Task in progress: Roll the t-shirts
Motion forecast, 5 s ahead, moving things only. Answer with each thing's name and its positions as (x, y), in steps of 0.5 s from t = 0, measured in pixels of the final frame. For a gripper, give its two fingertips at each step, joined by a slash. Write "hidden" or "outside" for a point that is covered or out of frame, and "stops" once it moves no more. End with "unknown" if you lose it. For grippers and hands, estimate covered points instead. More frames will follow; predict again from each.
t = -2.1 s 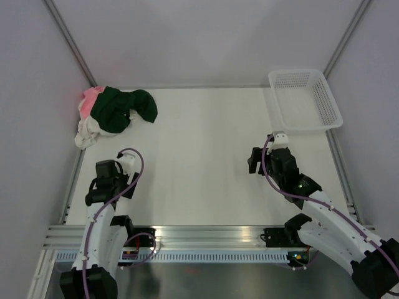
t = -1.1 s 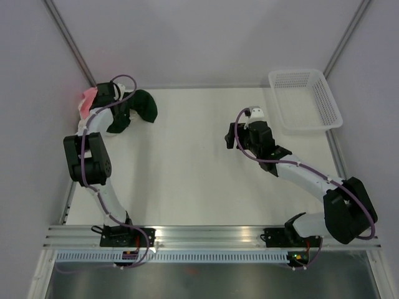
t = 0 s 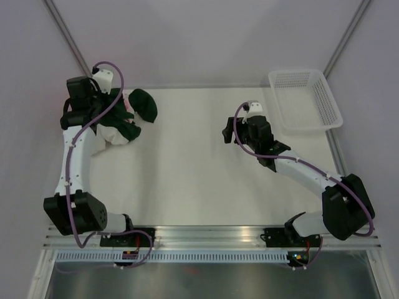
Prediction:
white t-shirt with green sleeves: (120, 117) (136, 132) (152, 146) (153, 148) (152, 148) (151, 148) (162, 146) (190, 144) (222, 148) (236, 153) (236, 153)
pink t-shirt: (111, 106) (120, 122) (128, 138) (131, 136) (135, 130) (134, 131) (139, 134) (160, 138) (188, 146) (209, 153) (207, 149)
plain cream t-shirt: (101, 118) (103, 114) (106, 110) (106, 109) (106, 109) (106, 109) (107, 109) (109, 109) stops
robot's left gripper: (103, 103)/(103, 103) (119, 105)/(119, 105) (137, 143)/(150, 154) (115, 146)/(131, 153) (115, 131)/(115, 131) (116, 125)/(116, 125) (115, 129)/(129, 133) (128, 143)/(132, 144) (125, 130)/(130, 131) (183, 160)/(190, 176) (190, 167)/(190, 167)
robot's right gripper: (223, 131)/(240, 130) (216, 131)/(232, 128) (187, 145)/(202, 138) (182, 152)/(186, 151) (198, 144)/(207, 142) (185, 156)/(185, 156) (210, 128)/(210, 128) (233, 111)/(233, 111) (257, 97)/(257, 97) (250, 104)/(250, 104) (251, 104)/(251, 104)

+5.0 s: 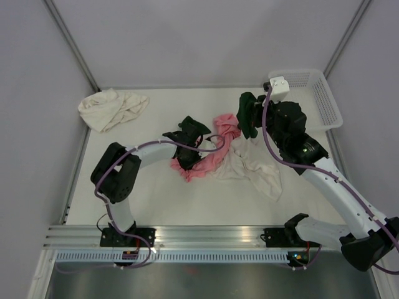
white t-shirt with green sleeves: (236, 153) (232, 152) (231, 152) (231, 152) (231, 152) (231, 152) (231, 151) (198, 113) (190, 119) (184, 130) (182, 135)
pink t-shirt: (208, 150) (173, 107) (71, 65) (102, 80) (106, 95) (107, 105) stops
robot's left gripper: (190, 168)/(190, 168) (121, 60)/(121, 60) (98, 35)/(98, 35) (106, 48)/(106, 48) (90, 64)/(104, 72) (138, 102)/(154, 113) (187, 136)/(194, 147) (158, 83)/(158, 83) (146, 111)/(146, 111) (140, 137)/(140, 137) (117, 55)/(139, 66)
robot's right gripper: (251, 104)/(251, 104) (253, 105)/(253, 105) (247, 108)/(247, 108) (246, 110)/(246, 110) (246, 112)/(246, 112) (245, 116)/(245, 116) (249, 114)/(249, 114) (252, 105)/(252, 105) (258, 113)/(258, 113) (253, 130)/(253, 130) (259, 101)/(259, 101)

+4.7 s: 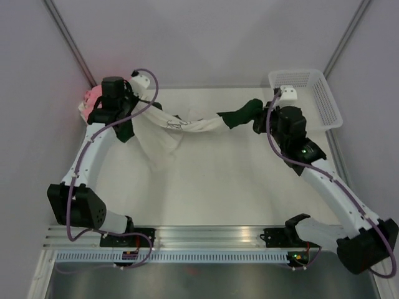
white t-shirt with green sleeves: (178, 128) (184, 138) (186, 141) (186, 141) (201, 122) (211, 107) (208, 102) (195, 81) (206, 101) (200, 123) (190, 139)
robot's left gripper: (128, 101)/(128, 101) (136, 85)/(152, 95) (175, 153)/(181, 167) (175, 175)/(179, 184) (176, 174)/(176, 174) (136, 74)/(136, 74) (125, 73)/(125, 73) (118, 45)/(118, 45) (124, 72)/(124, 72) (141, 160)/(141, 160) (130, 175)/(135, 183)
robot's right gripper: (259, 112)/(259, 112) (247, 111)/(247, 111) (246, 118)/(246, 118) (249, 120)/(249, 120) (256, 117)/(256, 117) (290, 45)/(290, 45) (286, 51)/(286, 51) (276, 25)/(276, 25) (278, 58)/(278, 58) (242, 154)/(242, 154) (233, 174)/(245, 172)

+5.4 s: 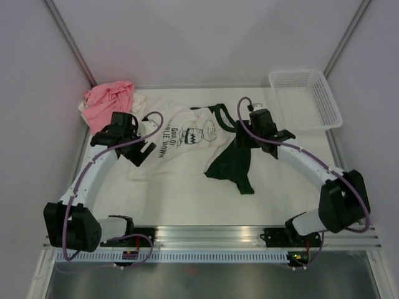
white t-shirt with green sleeves: (190, 141) (191, 140) (193, 140) (198, 138) (246, 143) (273, 145) (230, 124) (213, 116) (226, 133) (223, 133) (221, 130)
robot's left gripper: (129, 148)/(143, 160) (117, 180)/(132, 190) (129, 185)/(129, 185) (127, 165)/(127, 165) (93, 102)/(93, 102) (145, 139)/(150, 144) (158, 146)/(167, 158) (150, 146)/(163, 161) (151, 137)/(161, 152) (157, 139)/(164, 151) (157, 138)/(157, 138)
robot's right gripper: (236, 142)/(253, 141) (237, 138)/(247, 139) (244, 140)/(244, 140) (253, 124)/(253, 124) (293, 88)/(293, 88) (265, 83)/(265, 83) (239, 48)/(239, 48) (244, 74)/(244, 74) (249, 101)/(249, 101) (251, 99)/(251, 99) (256, 98)/(256, 98)

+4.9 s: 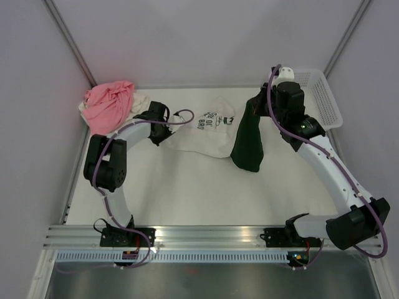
white t-shirt with green sleeves: (223, 133) (217, 121) (208, 113) (200, 105) (196, 67) (207, 127) (203, 136) (203, 136) (203, 136) (203, 137) (204, 139)
robot's left gripper: (160, 141)/(160, 141) (126, 102)/(126, 102) (90, 83)/(90, 83) (103, 56)/(103, 56) (96, 63)/(96, 63) (130, 156)/(130, 156) (130, 165)/(130, 165) (130, 165)/(130, 165) (130, 164)/(130, 164) (126, 165)/(126, 165) (128, 167)/(128, 167)
robot's right gripper: (253, 99)/(253, 99) (281, 88)/(281, 88) (321, 79)/(321, 79) (258, 40)/(258, 40) (285, 30)/(285, 30) (257, 129)/(257, 129) (255, 133)/(264, 136) (251, 153)/(269, 156) (243, 184)/(251, 185) (253, 152)/(253, 152) (259, 171)/(259, 171)

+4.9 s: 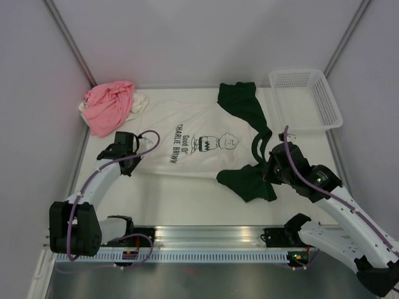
white t-shirt with green sleeves: (204, 140) (204, 139) (203, 133) (203, 130) (203, 128) (203, 128) (203, 128) (203, 130) (205, 140) (207, 149) (208, 161)
robot's left gripper: (126, 169)/(126, 169) (132, 154)/(132, 154) (132, 147)/(132, 147) (132, 145)/(132, 145) (129, 144)/(133, 146) (121, 142)/(131, 150) (125, 152)/(135, 162) (133, 155)/(133, 155) (128, 167)/(128, 167) (123, 186)/(123, 186) (112, 189)/(123, 201)
robot's right gripper: (261, 173)/(261, 173) (253, 155)/(253, 155) (248, 135)/(248, 135) (246, 126)/(246, 126) (245, 123)/(245, 123) (246, 127)/(260, 127) (263, 152)/(274, 156) (268, 160)/(268, 160) (275, 162)/(275, 162) (279, 169)/(279, 169) (284, 161)/(300, 172)

